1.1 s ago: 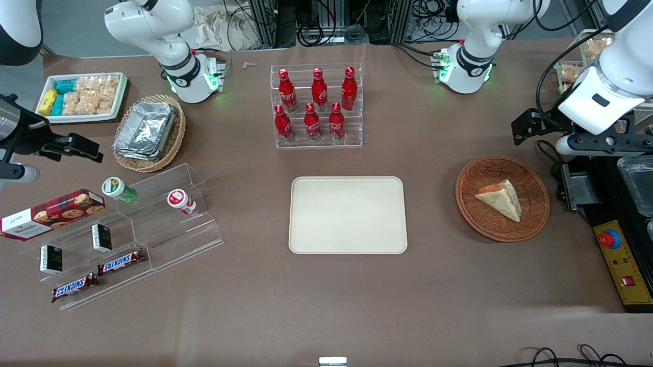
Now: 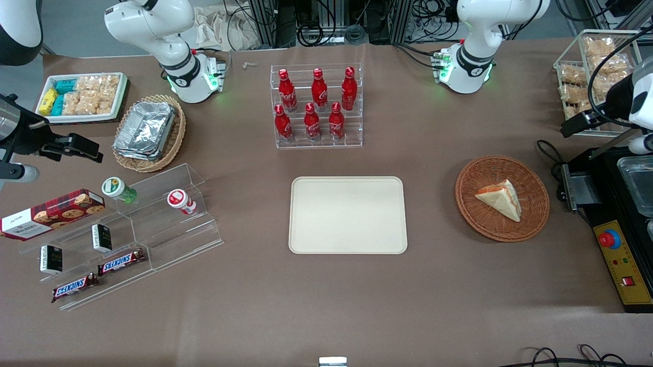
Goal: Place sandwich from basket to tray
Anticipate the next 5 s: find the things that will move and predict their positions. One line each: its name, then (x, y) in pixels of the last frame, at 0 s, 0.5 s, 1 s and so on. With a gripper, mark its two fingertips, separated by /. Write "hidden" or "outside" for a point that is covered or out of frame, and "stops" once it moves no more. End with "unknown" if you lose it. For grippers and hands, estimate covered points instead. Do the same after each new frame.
triangular sandwich: (501, 199) (501, 199) (501, 199) (501, 199) (501, 199) (501, 199) (501, 199) (501, 199) (501, 199) (503, 198) (514, 180)
gripper: (564, 135)/(603, 121) (552, 145)/(580, 122) (536, 163)/(559, 138) (517, 185)/(536, 161) (506, 192)/(523, 170) (504, 199)/(520, 177) (500, 202)/(515, 179) (496, 204)/(510, 182) (494, 204)/(506, 185) (499, 200)/(504, 191) (514, 174)/(518, 168)

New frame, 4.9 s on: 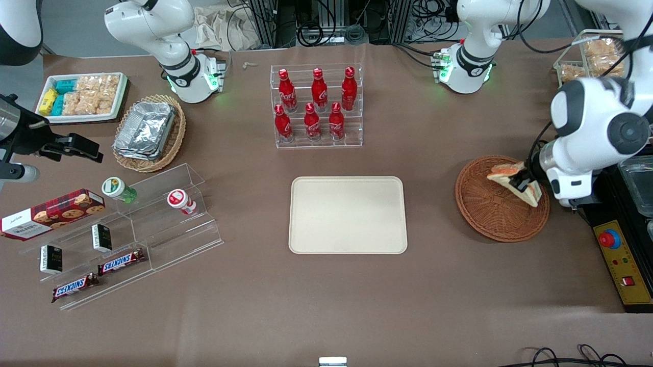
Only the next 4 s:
triangular sandwich: (516, 181) (503, 173) (463, 175) (436, 187) (410, 200) (387, 212) stops
gripper: (512, 180)/(517, 174) (501, 165)/(507, 161) (459, 162)/(467, 161) (416, 179)/(423, 179) (389, 196)/(395, 197) (388, 201)/(394, 202) (382, 202)/(403, 204) (383, 203)/(412, 206) (422, 211)/(456, 209)

